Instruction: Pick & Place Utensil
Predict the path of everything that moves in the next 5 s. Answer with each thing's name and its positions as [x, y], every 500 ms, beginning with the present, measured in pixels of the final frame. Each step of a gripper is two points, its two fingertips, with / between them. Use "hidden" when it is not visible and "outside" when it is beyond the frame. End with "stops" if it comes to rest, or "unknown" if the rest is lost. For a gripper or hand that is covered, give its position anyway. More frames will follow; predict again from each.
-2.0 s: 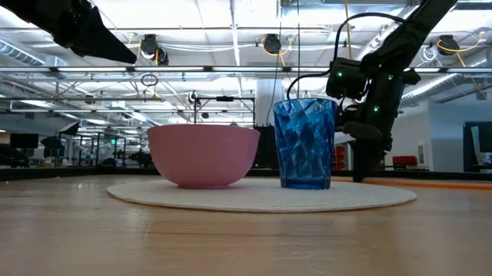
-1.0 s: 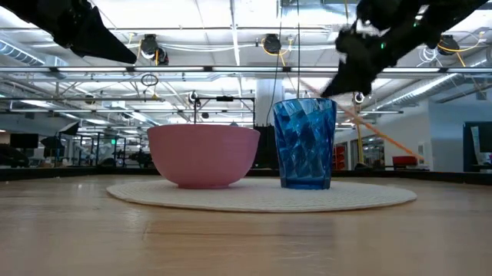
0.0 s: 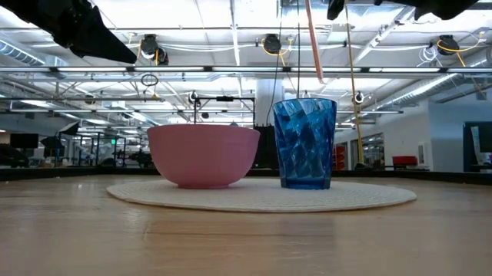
orange straw: [310, 16] [312, 27] [313, 39] [313, 52] [308, 66] [306, 80] [305, 92] [306, 94] [305, 98] [298, 104] [291, 110]
robot's left gripper: [137, 59]/[137, 58] [137, 59]/[137, 58] [138, 58]/[138, 57] [141, 52]/[141, 50] [141, 52]/[141, 50] [141, 52]/[141, 51] [141, 52]/[141, 51] [141, 52]/[141, 51] [141, 52]/[141, 51] [144, 46]/[144, 45] [146, 43]/[146, 42]
robot's right gripper: outside outside outside [304, 13]/[304, 14] [295, 33]/[295, 33] [291, 48]/[291, 49] [290, 55]/[290, 56] [291, 51]/[289, 58] [296, 29]/[292, 45] [306, 19]/[301, 39] [322, 30]/[313, 45]

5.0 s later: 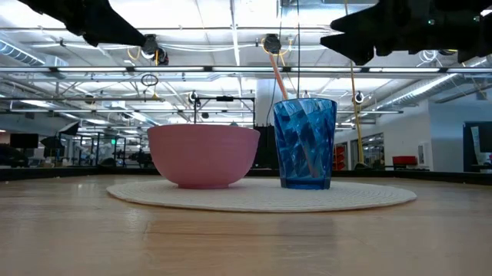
robot's left gripper: [146, 43]/[146, 42] [147, 33]/[147, 31] [143, 46]/[142, 45] [137, 59]/[136, 58] [135, 60]/[134, 59] [129, 62]/[128, 61] [122, 58]/[121, 57] [121, 63]/[120, 62] [121, 68]/[120, 67] stops
robot's right gripper: [322, 30]/[313, 45] [346, 50]/[334, 61] [368, 41]/[352, 57] [365, 71]/[349, 85] [371, 71]/[350, 82] [379, 57]/[357, 68] [389, 43]/[367, 56] [396, 40]/[372, 55] [388, 57]/[369, 71] [386, 77]/[370, 89] [386, 84]/[370, 94]

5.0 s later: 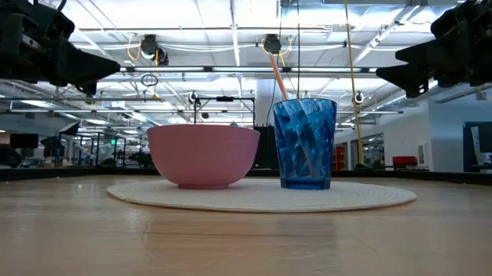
robot's right gripper: [386, 84]/[370, 94] [384, 63]/[369, 77] [384, 49]/[369, 66] [384, 49]/[369, 65] [387, 84]/[370, 94] [386, 67]/[368, 79] [387, 81]/[369, 88] [387, 91]/[368, 91] [386, 82]/[367, 84] stops

